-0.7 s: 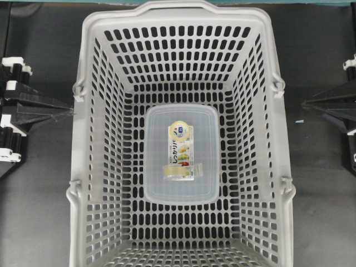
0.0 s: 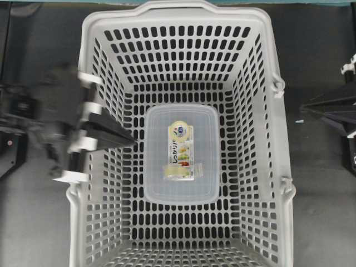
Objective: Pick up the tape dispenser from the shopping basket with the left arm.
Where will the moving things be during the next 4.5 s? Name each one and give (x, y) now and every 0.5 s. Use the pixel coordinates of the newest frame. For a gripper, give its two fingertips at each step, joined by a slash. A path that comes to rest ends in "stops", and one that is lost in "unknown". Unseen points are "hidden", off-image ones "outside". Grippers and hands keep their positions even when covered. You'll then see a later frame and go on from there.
clear tape dispenser with yellowish tape: (183, 171) (183, 171) (183, 171) (184, 169) (185, 162) (186, 157) (187, 157) (188, 158) stops
left gripper: (137, 141)/(137, 144) (152, 147)/(152, 164) (167, 155)/(167, 177) (178, 160)/(178, 176) (178, 154)/(178, 170) (178, 148)/(178, 165) (179, 148)/(179, 165) (180, 149)/(180, 166) stops
right gripper: (300, 106)/(300, 110) (298, 99)/(299, 119) (296, 95)/(299, 124) stops

